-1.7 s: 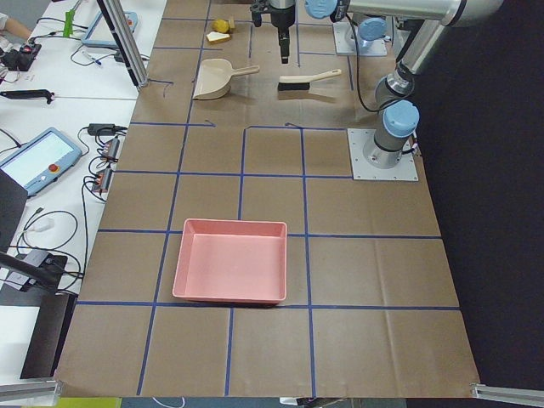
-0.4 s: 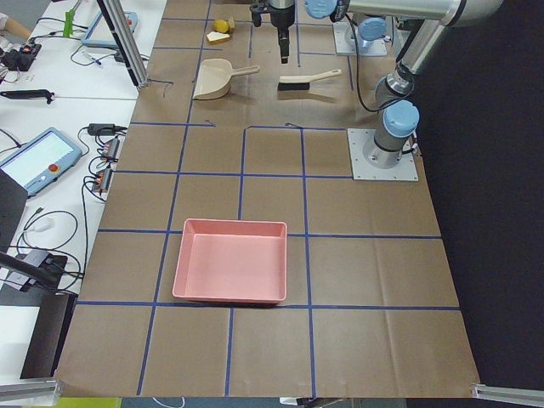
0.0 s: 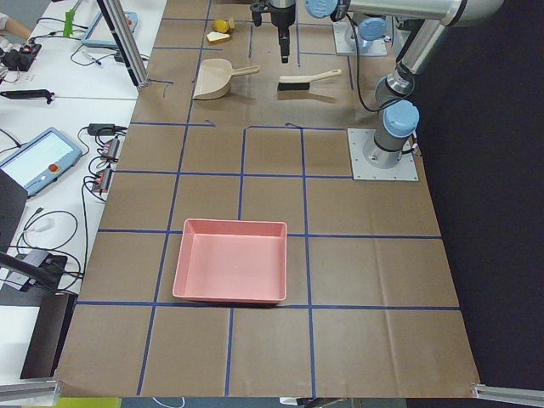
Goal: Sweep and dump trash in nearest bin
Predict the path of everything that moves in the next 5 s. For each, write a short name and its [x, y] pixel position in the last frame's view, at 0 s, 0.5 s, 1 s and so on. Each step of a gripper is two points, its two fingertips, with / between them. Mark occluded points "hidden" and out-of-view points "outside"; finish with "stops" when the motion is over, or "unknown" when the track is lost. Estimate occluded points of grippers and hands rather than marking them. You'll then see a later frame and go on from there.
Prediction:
robot's left gripper: [285, 63]/[283, 48] [285, 62]/[283, 46] [286, 61]/[284, 45] [287, 63]/[284, 47] [291, 63]/[288, 46] [296, 62]/[294, 46] [302, 67]/[299, 53] [306, 73]/[304, 60] [315, 82]/[311, 70] [322, 82]/[318, 71] [328, 84]/[323, 73]

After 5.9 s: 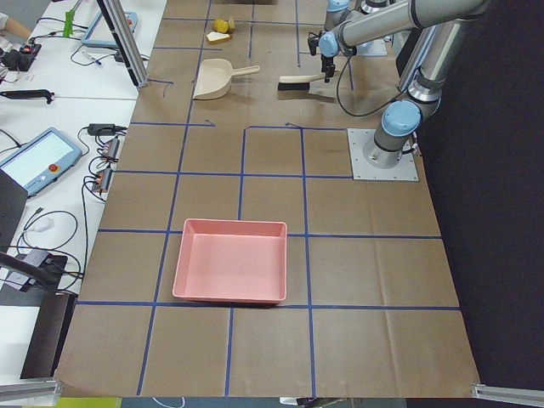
beige hand brush with black bristles: [303, 81] [303, 81] [301, 79] [299, 77] [297, 74] [287, 69] [271, 70] [256, 73] [258, 76] [259, 79] [262, 82]
robot's left gripper: [326, 86]/[322, 76] [327, 85]/[324, 77] [329, 82]/[328, 78] [330, 73]/[329, 69] [328, 74]/[327, 70] [317, 68]/[315, 64] [303, 65]/[302, 61] [290, 73]/[289, 69] [291, 77]/[291, 73] [293, 78]/[293, 73] [295, 80]/[295, 76]
robot's right gripper: outside outside outside outside outside outside outside [248, 9]/outside [247, 27]/[246, 17] [248, 53]/[248, 41] [248, 73]/[248, 61]

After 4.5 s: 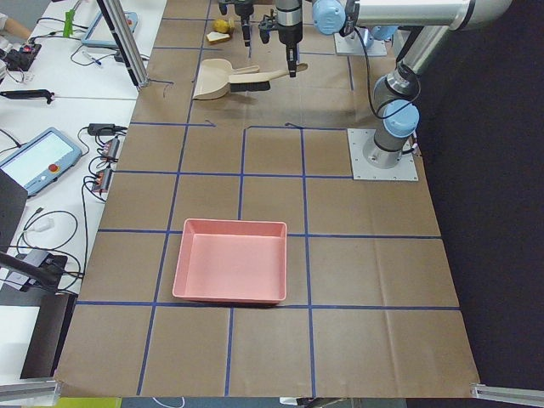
beige dustpan: [218, 78] [218, 78] [218, 78] [218, 78] [218, 79] [218, 79] [216, 76] [215, 62] [216, 45] [217, 27] [226, 14]
robot's right gripper: [248, 51]/[247, 40] [249, 72]/[248, 60] [246, 82]/[246, 70] [243, 84]/[243, 72] [242, 84]/[242, 72] [242, 83]/[242, 76] [241, 80]/[241, 76] [235, 66]/[235, 62] [235, 52]/[236, 48] [240, 28]/[239, 24] [252, 6]/[249, 3]

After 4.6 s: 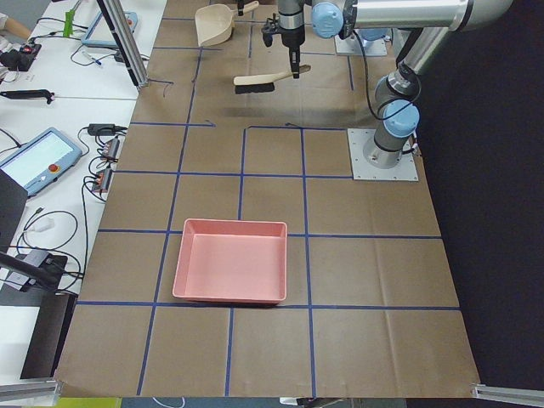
beige hand brush with black bristles: [264, 81] [263, 80] [255, 72] [245, 64] [235, 55] [226, 46] [216, 38] [208, 35] [203, 33] [205, 35] [208, 37]
beige dustpan: [218, 23] [228, 11] [231, 6] [232, 3] [234, 3] [237, 6] [240, 9] [242, 11] [243, 12] [239, 14] [236, 15]
robot's left gripper: [297, 79]/[297, 75] [296, 78]/[296, 74] [291, 76]/[291, 72] [277, 69]/[277, 65] [265, 60]/[267, 56] [253, 54]/[255, 51] [241, 49]/[244, 46] [225, 47]/[228, 44] [226, 45]/[229, 43] [226, 45]/[229, 44] [226, 49]/[229, 48]
robot's right gripper: [242, 23]/[240, 19] [254, 3]/outside outside outside outside outside outside outside outside outside [242, 2]/[237, 2]

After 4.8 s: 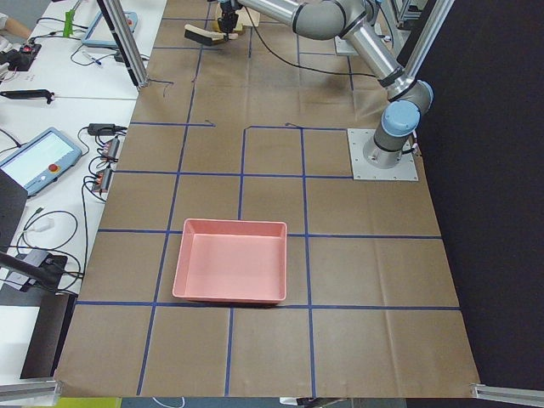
beige hand brush with black bristles: [206, 36] [210, 38] [214, 40] [219, 38] [226, 32] [233, 25] [239, 17] [241, 17] [242, 23] [243, 28] [247, 27]
round yellow fruit: [221, 25] [221, 26] [220, 26] [222, 25] [226, 20] [228, 16] [227, 13] stops
pale yellow wedge: [218, 37] [218, 37] [219, 36] [219, 36] hidden hidden [232, 23] stops
robot's left gripper: [226, 47]/[229, 46] [227, 51]/[230, 50] [231, 52]/[234, 51] [237, 53]/[240, 52] [245, 47]/[248, 46] [251, 39]/[254, 38] [258, 34]/[260, 32] [260, 29]/[263, 27] [262, 35]/[264, 32] [266, 39]/[267, 36] [271, 39]/[271, 36]

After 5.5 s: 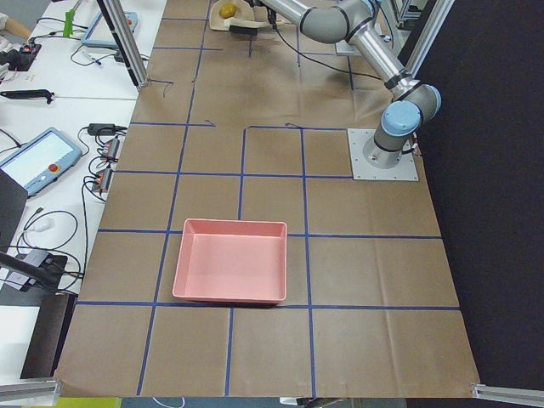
beige hand brush with black bristles: [251, 26] [249, 22] [248, 17] [242, 14] [233, 12] [228, 15] [230, 29] [245, 47] [266, 61] [282, 71] [290, 76]
beige dustpan: [232, 16] [232, 17] [232, 17] [232, 17] [232, 18] [231, 13] [230, 5] hidden hidden hidden hidden
small bread piece: hidden hidden [246, 22] [246, 22] [246, 21] [244, 16] [242, 6] hidden hidden hidden hidden
robot's left gripper: [274, 36]/[274, 33] [272, 26]/[272, 22] [272, 24]/[272, 20] [271, 28]/[271, 24] [261, 22]/[261, 18] [257, 21]/[257, 17] [262, 36]/[262, 32] [278, 55]/[278, 51] [298, 68]/[298, 64] [311, 76]/[311, 72] [318, 81]/[318, 77]
robot's right gripper: [237, 6]/[231, 6] [237, 6]/[231, 6] [237, 7]/[232, 6] [238, 7]/[232, 6] [237, 7]/[232, 7] [236, 4]/[230, 3] outside outside outside outside outside

